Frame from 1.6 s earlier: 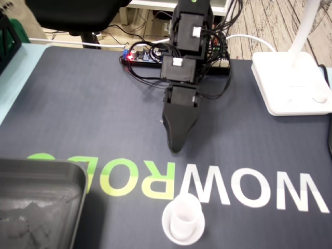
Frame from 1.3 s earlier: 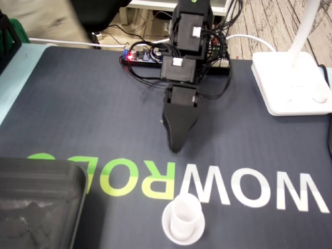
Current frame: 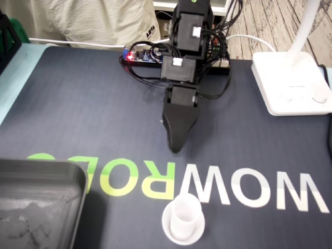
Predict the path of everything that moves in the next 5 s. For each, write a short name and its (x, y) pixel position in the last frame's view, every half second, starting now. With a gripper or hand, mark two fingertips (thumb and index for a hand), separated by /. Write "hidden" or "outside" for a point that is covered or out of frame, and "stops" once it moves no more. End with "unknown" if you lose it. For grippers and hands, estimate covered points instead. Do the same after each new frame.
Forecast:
translucent white plastic cup: (186, 217) (186, 217) (186, 217) (186, 217) (186, 217) (186, 217) (186, 217) (186, 217) (186, 217) (182, 216) (178, 216)
black robot gripper: (175, 152)/(176, 150) (175, 152)/(176, 150) (174, 151)/(177, 150) (173, 150)/(181, 148) (168, 158)/(193, 151) (149, 186)/(212, 180) (155, 224)/(218, 227) (155, 241)/(211, 244) (158, 244)/(212, 247) (161, 244)/(201, 247) (162, 244)/(191, 247)

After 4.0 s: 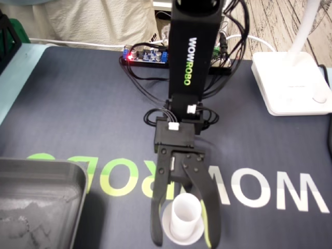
translucent white plastic cup: (186, 217) (182, 216) (178, 216) (178, 215) (160, 212) (109, 210) (2, 245) hidden hidden hidden hidden
small white bowl: (184, 222) (182, 222) (179, 221) (177, 220) stops
black robot gripper: (158, 244)/(212, 247) (161, 244)/(201, 247) (162, 244)/(191, 247) (164, 243)/(189, 246) (140, 243)/(165, 246) (74, 248)/(92, 248) (0, 248)/(0, 248) (0, 248)/(0, 248) (0, 248)/(0, 248) (0, 242)/(0, 248) (1, 232)/(4, 245)

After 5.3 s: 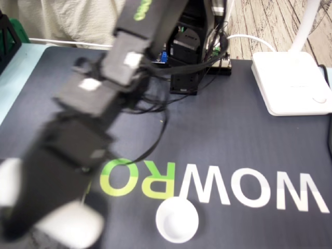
translucent white plastic cup: (44, 204) (141, 212) (197, 219) (190, 220) (181, 215) stops
black robot gripper: (3, 226)/(9, 238) (114, 240)/(136, 245) (179, 248)/(209, 248) (174, 245)/(211, 246) (171, 236)/(229, 240) (163, 172)/(188, 168) (168, 154)/(179, 154) (171, 150)/(174, 149) stops
human hand: outside outside outside outside outside outside outside outside outside (125, 159)/(115, 230) (151, 181)/(154, 239)

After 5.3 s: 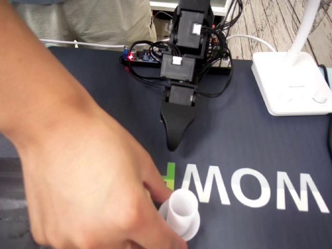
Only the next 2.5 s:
translucent white plastic cup: (182, 212) (176, 201) stops
small white bowl: (179, 219) (175, 207) stops
human hand: (172, 198)/(184, 246) (148, 176)/(166, 247) outside outside outside outside

